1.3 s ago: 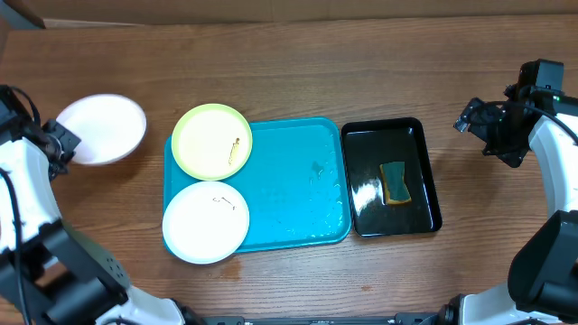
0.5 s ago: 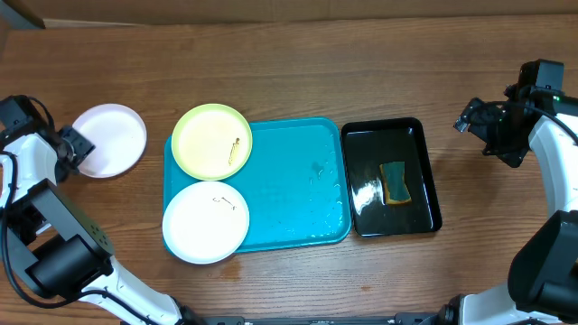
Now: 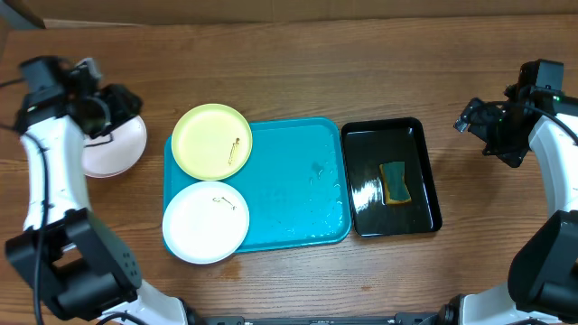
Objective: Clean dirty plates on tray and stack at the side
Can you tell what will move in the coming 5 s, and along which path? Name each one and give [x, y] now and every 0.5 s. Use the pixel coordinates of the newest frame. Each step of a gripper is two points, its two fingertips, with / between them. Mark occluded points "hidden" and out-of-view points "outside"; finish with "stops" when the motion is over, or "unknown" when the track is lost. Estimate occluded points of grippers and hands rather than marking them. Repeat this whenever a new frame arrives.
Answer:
yellow plate: [211, 142] [221, 143] [230, 144] [245, 148] [280, 162] [288, 164] stops
robot's left gripper: [125, 113]/[142, 102] [163, 130]/[181, 126] [183, 142]/[190, 140] [211, 145]/[222, 143] [244, 143]/[256, 143] [253, 153]/[262, 153] [255, 169]/[255, 169] [248, 170]/[255, 169] [248, 163]/[257, 163] stops
robot's right gripper: [457, 126]/[494, 150] [457, 126]/[494, 150] [457, 126]/[494, 150] [457, 126]/[494, 150] [457, 126]/[494, 150] [457, 126]/[494, 150] [457, 126]/[494, 150] [457, 126]/[494, 150] [439, 126]/[470, 150] [383, 175]/[420, 181] [388, 191]/[413, 196]

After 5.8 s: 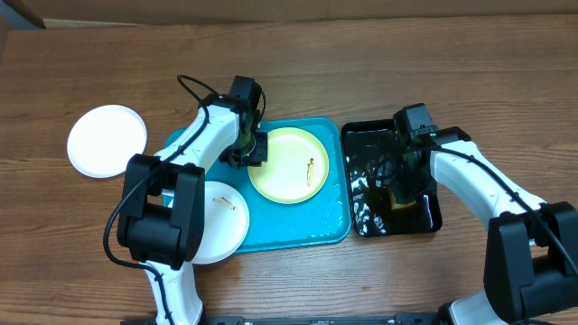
green and yellow sponge: [400, 188] [397, 187] [392, 171] [388, 165] stops
robot's left gripper: [248, 163]/[257, 163] [248, 164]/[257, 163] [247, 164]/[257, 164] [242, 164]/[262, 163] [232, 164]/[271, 163] [232, 164]/[271, 163] [232, 164]/[271, 163] [232, 164]/[271, 163] [232, 164]/[271, 163] [244, 159]/[271, 158] [256, 161]/[266, 160]
robot's right gripper: [382, 180]/[414, 185] [389, 175]/[399, 176] [377, 156]/[402, 160] [380, 162]/[401, 165] [382, 169]/[405, 173] [382, 170]/[405, 173] [387, 175]/[404, 177] [379, 147]/[406, 151] [385, 153]/[398, 155] [380, 160]/[412, 164] [379, 167]/[407, 171]

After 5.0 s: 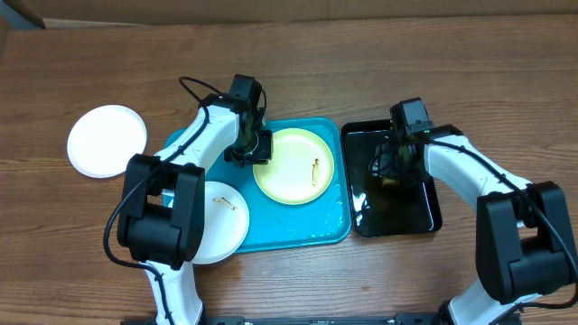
green and yellow sponge: [393, 165] [393, 165] [396, 157] [400, 151] [405, 151] [408, 148] [407, 149] [405, 154] [404, 158] [404, 159] [379, 152]
robot's left gripper: [256, 161]/[266, 160] [256, 161]/[266, 160] [257, 161]/[266, 160] [263, 161]/[263, 161] [263, 161]/[263, 161] [263, 161]/[263, 161] [263, 161]/[263, 161] [263, 160]/[263, 160] [261, 161]/[261, 161] [250, 164]/[255, 163] [252, 161]/[253, 161]
robot's right gripper: [379, 167]/[407, 171] [377, 158]/[404, 161] [392, 164]/[393, 164] [400, 158]/[400, 158] [407, 154]/[408, 154] [402, 144]/[402, 144] [403, 141]/[403, 141] [405, 151]/[405, 152] [401, 154]/[401, 154] [401, 158]/[402, 158] [375, 145]/[376, 145]

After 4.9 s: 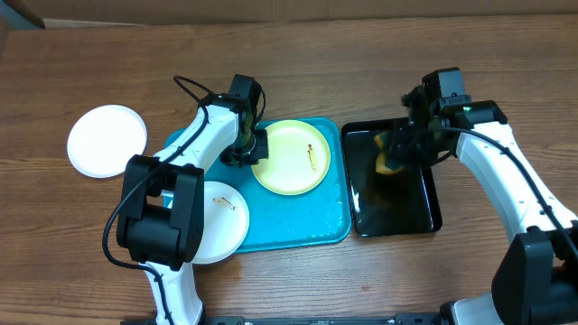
green and yellow sponge: [389, 153] [339, 150] [310, 151] [312, 154] [312, 154] [312, 151] [311, 148] [308, 144] [303, 140] [325, 145] [379, 161]
robot's right gripper: [385, 150]/[385, 150] [322, 141]/[322, 141] [309, 145]/[310, 145] [304, 154]/[322, 152] [319, 153]/[319, 153] [312, 153]/[312, 153] [300, 145]/[300, 145] [315, 158]/[316, 158] [300, 164]/[300, 164] [323, 135]/[323, 135] [385, 165]/[386, 165]

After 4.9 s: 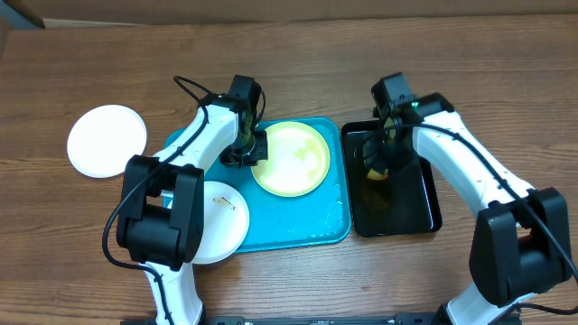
yellow plate: [290, 159] [290, 159] [289, 160] [285, 145] [296, 124] [333, 120] [369, 101] [368, 89] [375, 83] [380, 85] [361, 97]
green and yellow sponge: [377, 160] [388, 165] [389, 165] [389, 164] [389, 164] [389, 164] [389, 164] [389, 164] hidden hidden [389, 164]
robot's left gripper: [252, 163]/[252, 163] [252, 163]/[253, 163] [251, 165]/[252, 165] [246, 147]/[246, 147] [251, 123]/[251, 123] [297, 114]/[297, 114] [330, 101]/[330, 101] [337, 87]/[337, 87] [340, 82]/[340, 82] [349, 82]/[349, 82] [337, 95]/[337, 95]
robot's right gripper: [380, 163]/[380, 163] [387, 167]/[407, 167] [384, 144]/[418, 147] [410, 142]/[446, 153] [419, 136]/[460, 155] stops

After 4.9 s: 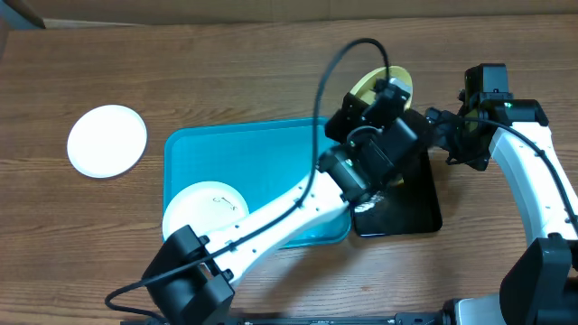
yellow plate: [377, 97] [294, 97] [133, 113] [112, 123] [91, 133] [98, 139] [107, 140] stops
robot's left gripper: [345, 96]/[346, 96] [242, 93]/[242, 93] [100, 138]/[100, 138] [59, 161]/[59, 161] [64, 163]/[64, 163] [67, 165]/[70, 161] [101, 165]/[111, 146] [173, 172]/[187, 161] [155, 202]/[168, 193] [158, 240]/[171, 228] [172, 245]/[181, 237]

